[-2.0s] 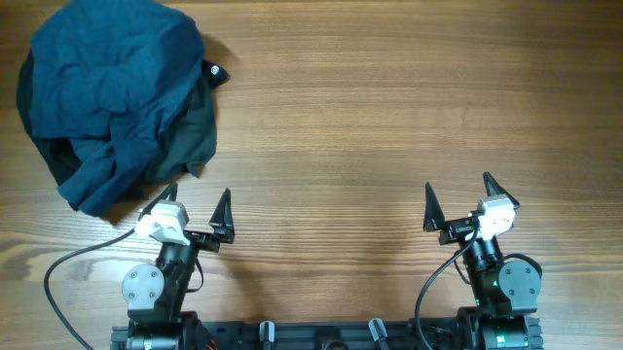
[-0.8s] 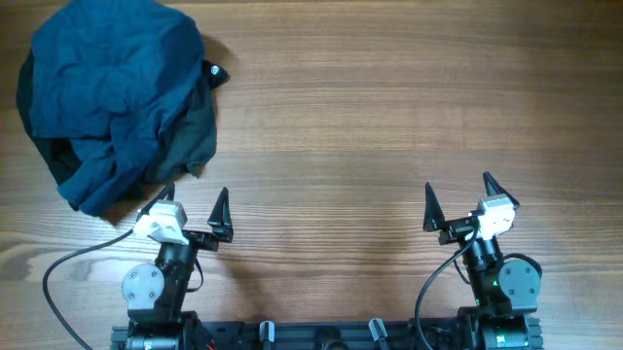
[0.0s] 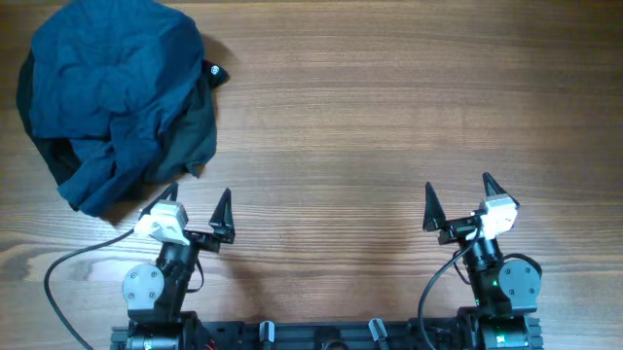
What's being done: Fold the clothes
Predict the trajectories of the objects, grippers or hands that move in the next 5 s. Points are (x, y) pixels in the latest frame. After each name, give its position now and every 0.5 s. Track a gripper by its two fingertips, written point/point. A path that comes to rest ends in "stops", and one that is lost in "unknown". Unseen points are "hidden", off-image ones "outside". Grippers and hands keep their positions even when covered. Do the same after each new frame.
blue shorts: (113, 93) (113, 93) (113, 93) (113, 93) (113, 94) (114, 95) (113, 94) (140, 86) (288, 58) (349, 74) (349, 111)
robot's left gripper: (177, 183)/(225, 189) (177, 173)/(222, 174) (159, 75)/(209, 62) (88, 84)/(133, 65) (119, 95)/(133, 89) (115, 76)/(129, 72) (110, 115)/(140, 103) (136, 89)/(136, 89) outside (356, 5)/(356, 5) (274, 46)/(312, 31)
robot's right gripper: (430, 184)/(482, 175) (444, 171)/(496, 166) (435, 87)/(487, 89) (412, 102)/(456, 104) (406, 111)/(449, 113) (406, 111)/(449, 113) (406, 114)/(449, 116) (409, 115)/(446, 117) (475, 105)/(521, 114) (494, 111)/(540, 126) (486, 113)/(527, 133)

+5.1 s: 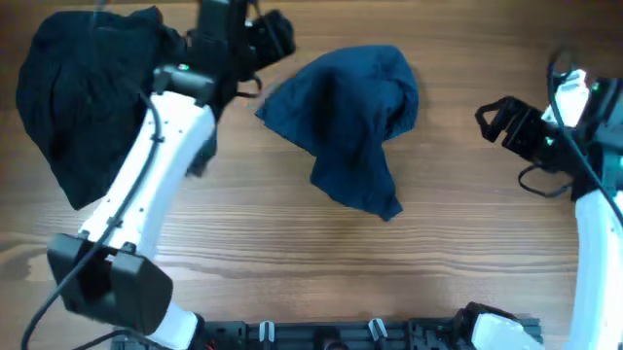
blue shorts: (349, 119) (349, 119) (349, 119) (360, 119) (411, 122) (411, 112) (411, 102) (418, 107) (446, 142) stops
robot's left gripper: (256, 44)/(291, 28) (240, 52)/(275, 41) (237, 52)/(275, 45) (238, 51)/(272, 45) (261, 48)/(293, 47) (306, 67)/(329, 72) (232, 49)/(254, 46) (231, 48)/(254, 46) (231, 49)/(254, 46) (351, 69)/(375, 81) (342, 55)/(372, 69)
robot's right gripper: (479, 114)/(518, 134) (430, 113)/(455, 122) (405, 115)/(428, 117) (401, 116)/(401, 116) (483, 30)/(484, 30) (530, 28)/(531, 28) (463, 4)/(464, 5) (525, 31)/(526, 32) (435, 21)/(491, 37) (542, 89)/(591, 124) (547, 138)/(570, 182)

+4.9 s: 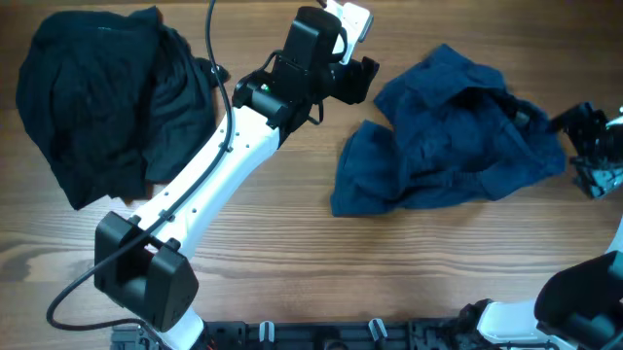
blue shorts: (446, 142) (446, 142) (442, 142) (446, 135) (462, 160) (471, 174) (471, 167) (460, 154) (419, 105) (374, 91) (373, 103)
robot's left gripper: (346, 52)/(376, 67) (332, 65)/(363, 79) (330, 67)/(361, 80) (332, 54)/(362, 66) (324, 29)/(352, 40) (337, 74)/(364, 96) (356, 131)/(379, 159) (371, 139)/(373, 141) outside outside (267, 19)/(267, 19)
robot's right gripper: (548, 132)/(575, 177) (544, 133)/(560, 171) (518, 149)/(531, 172) (518, 160)/(518, 161) (516, 84)/(517, 84) (523, 91)/(523, 90) (522, 89)/(523, 89) (522, 89)/(523, 89) (532, 63)/(532, 63) (522, 27)/(522, 27) (496, 18)/(496, 18)

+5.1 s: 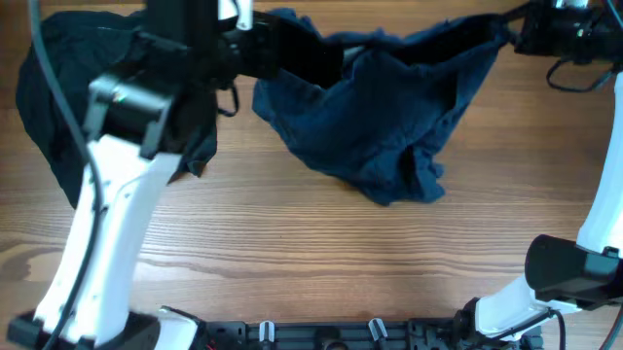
blue shorts: (375, 105) (412, 139) (412, 143) (408, 142) (407, 141) (404, 134) (387, 107) (374, 132) (378, 142) (378, 121) (378, 121)
robot's left gripper: (276, 23)/(276, 23) (311, 63)/(311, 63) (308, 67)/(308, 67) (309, 64)/(309, 64) (309, 64)/(309, 64) (304, 54)/(304, 54) outside (188, 33)/(188, 33) (244, 21)/(244, 21) (234, 14)/(287, 6) (256, 20)/(288, 19)
robot's right gripper: (495, 25)/(496, 26) (496, 76)/(496, 77) (479, 69)/(501, 80) (411, 90)/(427, 105) (421, 83)/(436, 98) (441, 97)/(442, 97) (510, 52)/(510, 53) (504, 120)/(504, 120) (482, 48)/(483, 48) (455, 14)/(490, 27) (399, 64)/(430, 71)

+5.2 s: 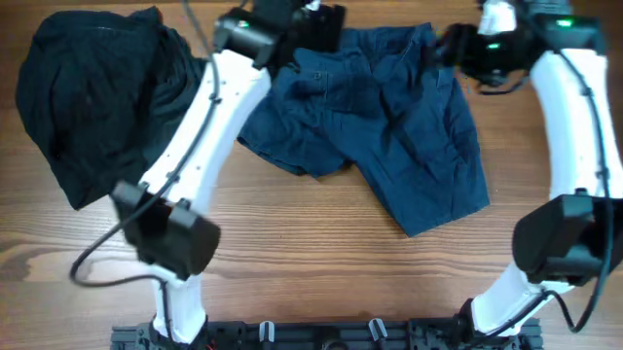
blue shorts: (378, 121) (378, 121) (378, 121) (371, 118) (360, 122) (348, 127) (343, 130) (341, 135) (340, 132) (338, 125) (336, 117)
robot's left gripper: (299, 8)/(342, 24) (356, 54)/(391, 82) (349, 68)/(356, 73) outside outside outside outside outside outside outside outside
robot's right gripper: (438, 54)/(466, 68) (485, 59)/(512, 77) (484, 62)/(511, 79) (483, 68)/(505, 82) (410, 16)/(428, 29) (396, 5)/(412, 22) (387, 17)/(402, 31) (379, 51)/(389, 59) (380, 58)/(390, 67) (360, 77)/(361, 77) (429, 52)/(430, 52)

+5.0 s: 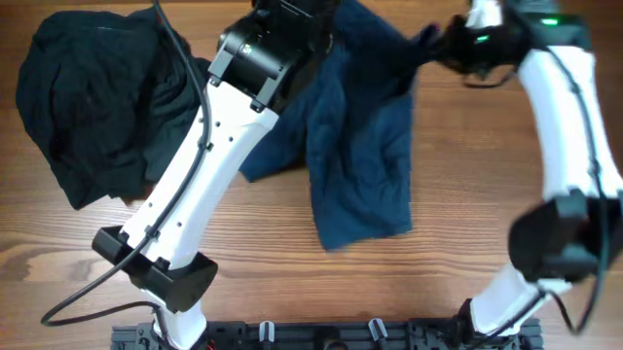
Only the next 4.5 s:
blue shorts: (336, 117) (378, 114) (382, 154) (383, 146) (385, 138) (386, 133) (386, 133) (387, 130) (395, 124) (411, 121)
robot's left gripper: outside outside (268, 16)/(268, 16) (255, 27)/(298, 18) (246, 64)/(294, 65) (260, 84)/(309, 83) (262, 81)/(311, 79) (262, 81)/(310, 80) (263, 81)/(309, 80) (275, 95)/(292, 95)
robot's right gripper: (429, 52)/(430, 52) (499, 74)/(499, 74) (512, 74)/(512, 74) (475, 27)/(478, 28) (442, 63)/(485, 76) (437, 45)/(470, 47) (417, 55)/(439, 55) (416, 63)/(416, 63) (504, 52)/(505, 52) (465, 80)/(502, 98)

